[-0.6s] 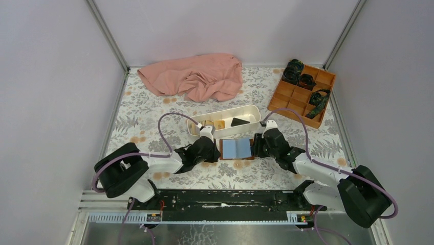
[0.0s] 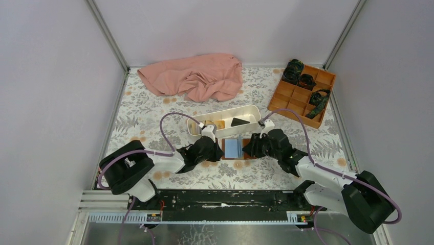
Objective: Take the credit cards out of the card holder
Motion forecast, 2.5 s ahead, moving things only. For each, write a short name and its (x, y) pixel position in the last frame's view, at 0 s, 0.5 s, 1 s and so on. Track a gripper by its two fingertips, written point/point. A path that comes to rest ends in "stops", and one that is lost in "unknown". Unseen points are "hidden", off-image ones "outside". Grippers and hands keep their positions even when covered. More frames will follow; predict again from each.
robot's left gripper: (223, 153)/(223, 153) (223, 154)/(223, 154) (219, 152)/(221, 152) (210, 148)/(223, 150) (209, 149)/(222, 151) (206, 149)/(220, 151)
robot's right gripper: (243, 149)/(248, 147) (237, 152)/(242, 151) (241, 146)/(247, 144) (257, 146)/(266, 146) (250, 151)/(257, 151) (256, 145)/(267, 145)

